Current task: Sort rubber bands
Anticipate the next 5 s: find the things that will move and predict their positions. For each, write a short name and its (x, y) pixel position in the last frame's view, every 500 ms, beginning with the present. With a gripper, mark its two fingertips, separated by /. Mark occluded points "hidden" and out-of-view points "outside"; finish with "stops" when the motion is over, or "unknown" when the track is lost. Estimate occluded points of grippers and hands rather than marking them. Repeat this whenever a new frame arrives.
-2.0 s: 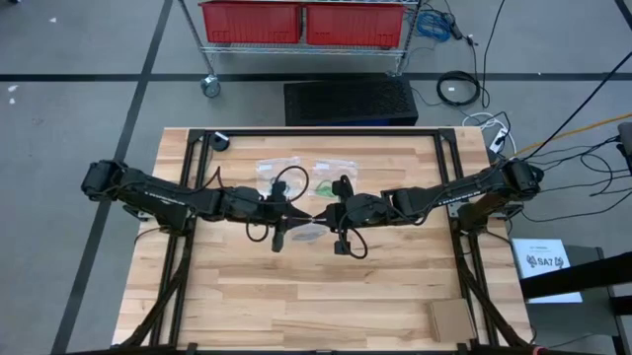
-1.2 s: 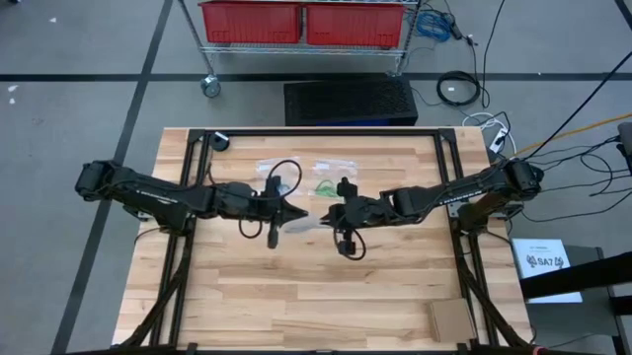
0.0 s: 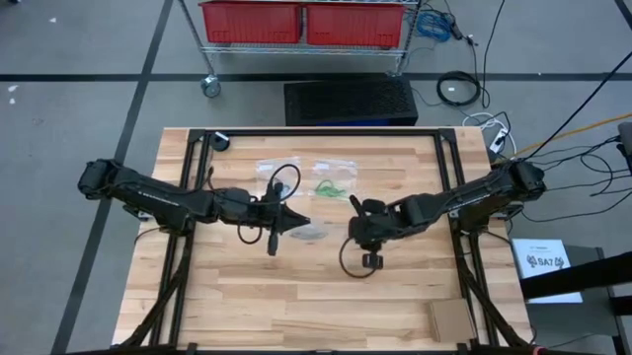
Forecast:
clear bag of dark teal rubber bands: (308, 229) (316, 241) (324, 253) (327, 252) (330, 250) (330, 249) (329, 249) (327, 248) (325, 246) (326, 247) (329, 249)
robot's left gripper: (310, 221)/(310, 221) (320, 240)/(320, 240) (318, 232)/(318, 233) (320, 213)/(321, 223) (301, 205)/(303, 211) (304, 205)/(304, 205) (305, 204)/(305, 204) (305, 204)/(305, 204) (301, 215)/(301, 215) (307, 244)/(307, 244) (317, 223)/(317, 223)
robot's right gripper: (356, 241)/(356, 237) (379, 254)/(379, 248) (376, 251)/(376, 246) (350, 242)/(350, 239) (343, 251)/(343, 251) (332, 232)/(332, 232) (327, 243)/(327, 243) (326, 223)/(326, 223) (331, 245)/(331, 245) (335, 260)/(335, 260) (337, 265)/(337, 265)

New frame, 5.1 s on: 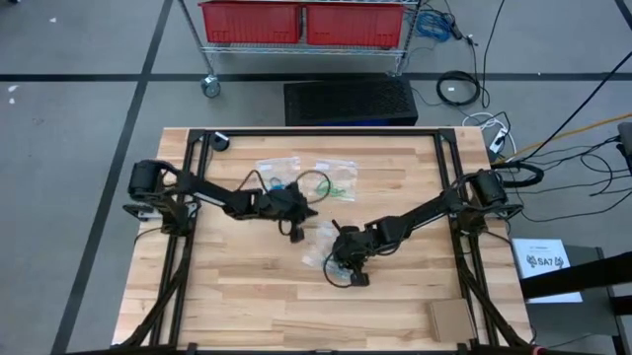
clear bag of dark teal rubber bands: (330, 249) (321, 245) (314, 241) (314, 241) (314, 241) (314, 241) (314, 241) (314, 241) (314, 241) (318, 233) (319, 229)
clear bag of blue rubber bands: (278, 179) (278, 179) (278, 179) (277, 182) (274, 189) (267, 208) (265, 222) stops
clear bag of green rubber bands: (334, 179) (334, 179) (334, 179) (338, 184) (350, 195) (375, 226) (381, 243) (378, 248) stops
robot's left gripper: (317, 214)/(317, 214) (291, 196)/(291, 196) (285, 181)/(285, 181) (283, 185)/(283, 185) (278, 198)/(278, 198) (266, 217)/(266, 217) (267, 235)/(267, 235) (287, 236)/(287, 236) (296, 232)/(296, 232) (281, 227)/(281, 228) (264, 220)/(264, 220)
robot's right gripper: (340, 267)/(340, 267) (337, 244)/(337, 244) (313, 238)/(313, 238) (336, 182)/(336, 182) (360, 206)/(360, 206) (392, 234)/(392, 234) (397, 252)/(397, 252) (377, 239)/(377, 239) (338, 228)/(338, 228) (335, 223)/(335, 223) (336, 214)/(336, 214)

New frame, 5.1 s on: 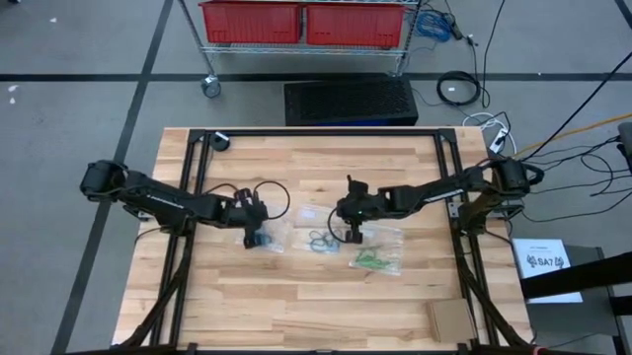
clear bag of green rubber bands: (377, 249) (377, 249) (377, 249) (378, 241) (379, 232) stops
robot's left gripper: (262, 218)/(262, 218) (262, 214)/(262, 214) (268, 209)/(268, 209) (272, 209)/(272, 209) (279, 204)/(279, 204) (281, 191)/(281, 191) (261, 180)/(261, 180) (246, 176)/(246, 176) (239, 171)/(239, 171) (238, 170)/(238, 171) (234, 167)/(235, 167)
robot's right gripper: (337, 215)/(337, 215) (352, 219)/(352, 219) (377, 234)/(377, 234) (385, 228)/(385, 228) (384, 210)/(384, 210) (385, 209)/(385, 209) (396, 187)/(396, 187) (401, 180)/(401, 180) (411, 170)/(411, 170) (406, 164)/(406, 164) (405, 164)/(405, 164)

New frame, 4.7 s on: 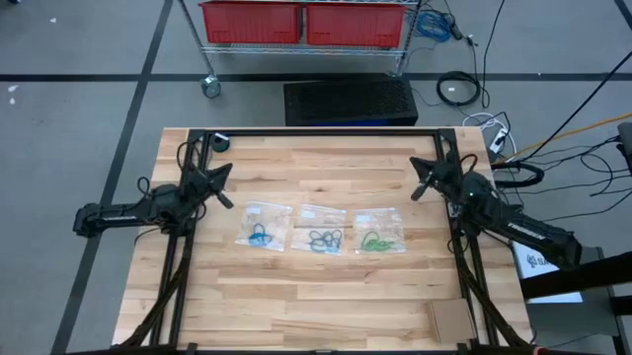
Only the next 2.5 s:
robot's left gripper: (234, 166)/(234, 166) (236, 171)/(236, 172) (240, 178)/(240, 179) stops
robot's right gripper: (410, 158)/(410, 158) (407, 165)/(407, 165) (402, 170)/(402, 170) stops

